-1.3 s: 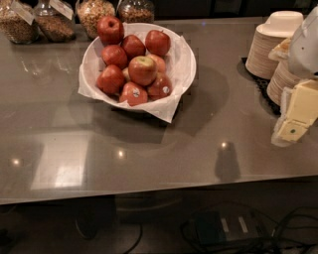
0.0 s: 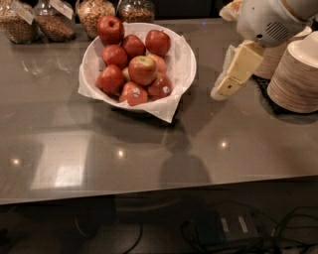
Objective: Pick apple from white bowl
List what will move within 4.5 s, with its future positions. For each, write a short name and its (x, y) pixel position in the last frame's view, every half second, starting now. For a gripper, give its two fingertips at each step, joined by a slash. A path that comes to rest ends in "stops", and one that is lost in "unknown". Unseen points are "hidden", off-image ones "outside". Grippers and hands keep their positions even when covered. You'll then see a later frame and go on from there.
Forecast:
robot gripper: (216, 97)/(223, 14) (186, 88)/(191, 12) (157, 80)/(160, 9) (144, 79)/(146, 22) (140, 74)/(141, 41) (141, 79)/(142, 46) (142, 83)/(143, 52) (142, 85)/(143, 57) (144, 86)/(144, 58) (146, 87)/(145, 58)

